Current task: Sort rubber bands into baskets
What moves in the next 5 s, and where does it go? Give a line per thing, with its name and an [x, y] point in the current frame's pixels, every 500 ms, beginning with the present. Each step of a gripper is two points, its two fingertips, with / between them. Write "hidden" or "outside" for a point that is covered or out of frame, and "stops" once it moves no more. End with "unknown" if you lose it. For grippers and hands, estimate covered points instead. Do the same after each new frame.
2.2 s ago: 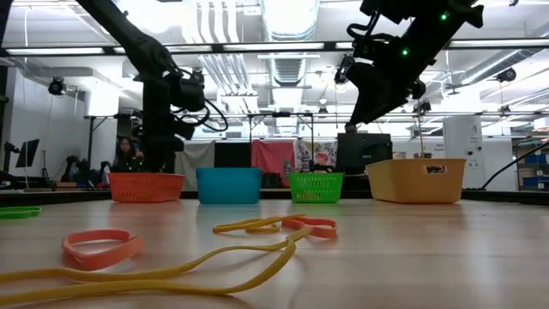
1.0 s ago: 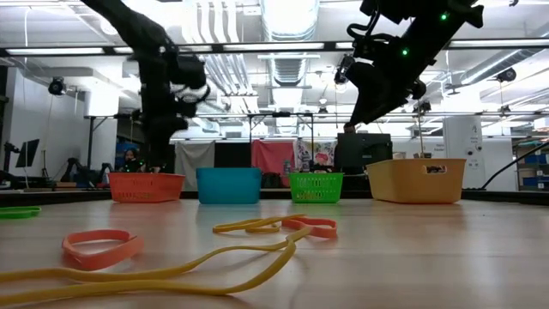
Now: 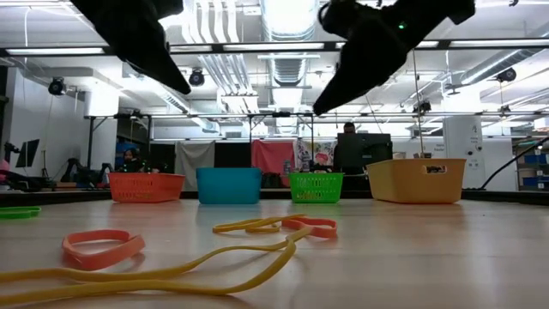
yellow rubber band: [257, 224] [257, 224] [257, 224] [257, 222] [246, 191] [231, 156] [221, 130] [227, 137] [234, 144] [226, 148] [218, 151]
robot's left gripper: [188, 91]/[187, 90] [189, 110]/[187, 110] [189, 111]/[188, 111] [195, 107]/[193, 106] [198, 105]/[197, 103] [212, 84]/[207, 78] [212, 91]/[204, 83] [204, 102]/[203, 101] [222, 97]/[222, 97] [228, 107]/[228, 107] [224, 132]/[224, 132]
robot's right gripper: [318, 109]/[318, 111] [288, 135]/[281, 139] [284, 203]/[271, 201] [274, 222]/[268, 221] [263, 174]/[263, 174] [248, 106]/[248, 106] [235, 90]/[235, 90] [232, 92]/[232, 92] [237, 100]/[236, 101] [281, 87]/[280, 91] [293, 115]/[292, 117]

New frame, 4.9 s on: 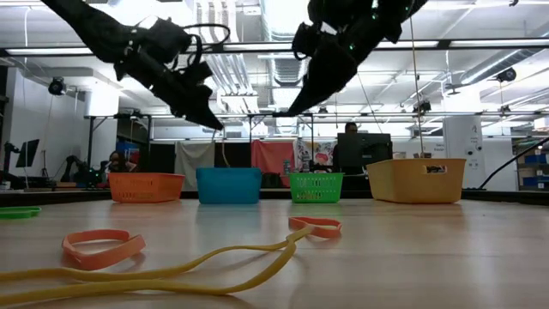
orange rubber band: [315, 227] [315, 227] [315, 227] [315, 227] [315, 227] [315, 227] [317, 227] [316, 227] [306, 171] [297, 115] [295, 89]
robot's left gripper: [221, 128]/[221, 128] [227, 144]/[228, 145] [226, 145]/[230, 145] [227, 90]/[227, 87] [207, 32]/[199, 21] [191, 16]/outside [197, 31]/[188, 19] [199, 35]/[190, 24] [201, 36]/[193, 26] [203, 41]/[200, 34] [205, 46]/[203, 42]
robot's right gripper: [293, 110]/[291, 113] [299, 124]/[299, 127] [301, 126]/[302, 131] [312, 120]/[305, 127] [311, 124]/[302, 131] [315, 179]/[306, 182] [318, 226]/[307, 220] [317, 229]/[316, 228] [302, 184]/[302, 184] [290, 81]/[290, 81] [292, 80]/[292, 80]

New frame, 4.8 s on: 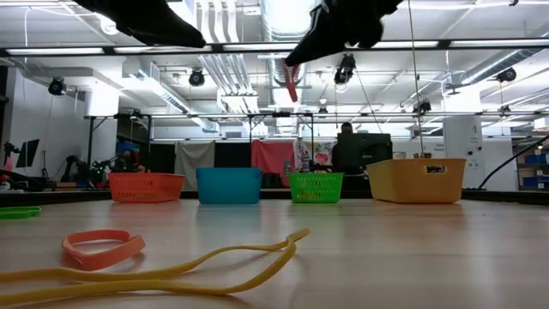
orange rubber band: [292, 81] [300, 100] [309, 120] [314, 132] hidden hidden hidden hidden hidden hidden hidden
green rubber band: [19, 212] [19, 212] [19, 212] [19, 212] [19, 212] [19, 212] [19, 212] [19, 212] [21, 210] [51, 188] [136, 131]
robot's left gripper: [203, 44]/[201, 39] [208, 52]/[207, 49] [212, 65]/[214, 64] [212, 66]/[214, 66] [212, 66]/[214, 66] [194, 93]/[191, 87] [89, 141]/[82, 137] [23, 196]/[5, 196] [11, 216]/[5, 218] [61, 182]/[61, 182] [156, 115]/[156, 115]
robot's right gripper: [289, 64]/[289, 64] [305, 103]/[305, 103] [317, 117]/[317, 117] [317, 116]/[317, 116] [313, 127]/[317, 125] [316, 118]/[320, 117] [317, 103]/[319, 103] [316, 103]/[319, 103] [316, 103]/[318, 103] [319, 106]/[321, 106] [321, 108]/[322, 107]

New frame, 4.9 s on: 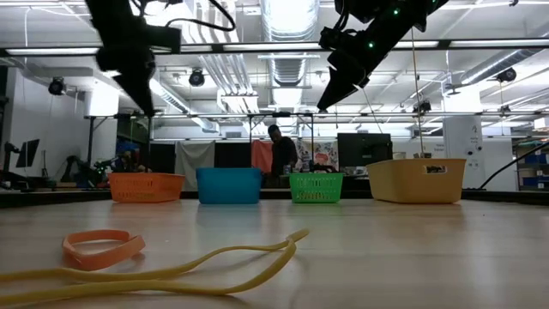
green rubber band: [137, 128] [133, 144] [142, 171] hidden hidden hidden hidden hidden hidden hidden hidden
black rubber band: hidden hidden hidden hidden hidden hidden hidden hidden [477, 194] [393, 109] [383, 116]
robot's left gripper: [150, 116]/[150, 116] [141, 135]/[141, 135] [141, 166]/[141, 166] [147, 166]/[150, 169] [182, 115]/[186, 117] [206, 79]/[209, 79] [211, 85]/[213, 85] [213, 90]/[215, 91] [216, 89]/[218, 89] [226, 78]/[228, 77] [240, 58]/[242, 54]
robot's right gripper: [321, 108]/[323, 107] [323, 109]/[324, 109] [325, 111]/[327, 111] [335, 117]/[337, 119] [419, 100]/[411, 110] outside/[523, 117] outside outside [480, 149]/[480, 149] [348, 62]/[348, 62] [372, 88]/[372, 88]

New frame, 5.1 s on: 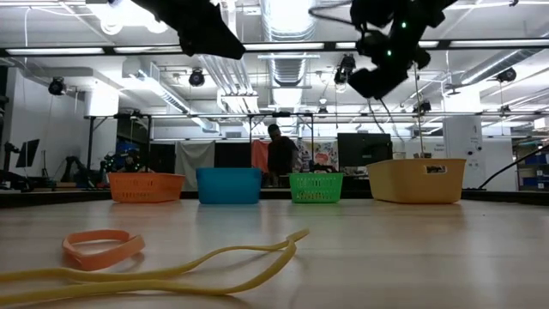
yellow rubber band: [154, 269] [154, 269] [154, 269] [154, 269] [154, 269] [154, 269] [151, 268] [140, 265] [189, 212] [267, 141] [249, 147]
orange rubber band: [103, 249] [103, 249] [103, 249] [103, 249] [103, 249] [103, 249] [103, 249] [103, 249] [108, 248] [117, 246] [117, 246]
robot's left gripper: [240, 56]/[243, 52] [237, 55]/[239, 49] [227, 45]/[226, 37] [254, 83]/[249, 77] [295, 128]/[274, 120] [330, 188]/[308, 188] [318, 239]/[289, 243] [283, 256]/[280, 257] [281, 115]/[281, 115] [275, 70]/[275, 70] [248, 110]/[248, 110]
robot's right gripper: [377, 96]/[377, 96] [395, 128]/[395, 128] [389, 128]/[397, 122] [377, 78]/[384, 78] [384, 42]/[389, 49] [383, 41]/[389, 49] [385, 42]/[390, 50] [387, 50]/[392, 57] [388, 53]/[393, 59] [382, 49]/[388, 56] [375, 57]/[381, 63]

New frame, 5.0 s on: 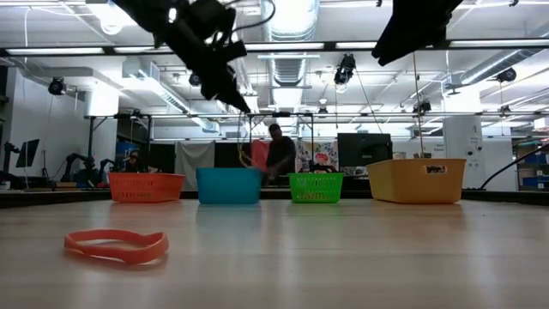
yellow rubber band: [249, 147] [232, 160] hidden hidden hidden hidden hidden hidden hidden hidden hidden
robot's left gripper: [248, 110]/[248, 110] [237, 143]/[237, 143] [235, 153]/[235, 156] [246, 154]/[244, 156] [256, 136]/[252, 139] [251, 74]/[246, 70] [227, 32]/[220, 24] [221, 26]/[213, 16] [224, 25]/[216, 15] [220, 39]/[213, 30] [220, 39]/[213, 31]
robot's right gripper: [375, 57]/[381, 63] [370, 59]/[376, 65] [370, 59]/[376, 64] [377, 72]/[381, 80] [503, 130]/[495, 141] outside outside outside [541, 143]/[541, 143] outside outside

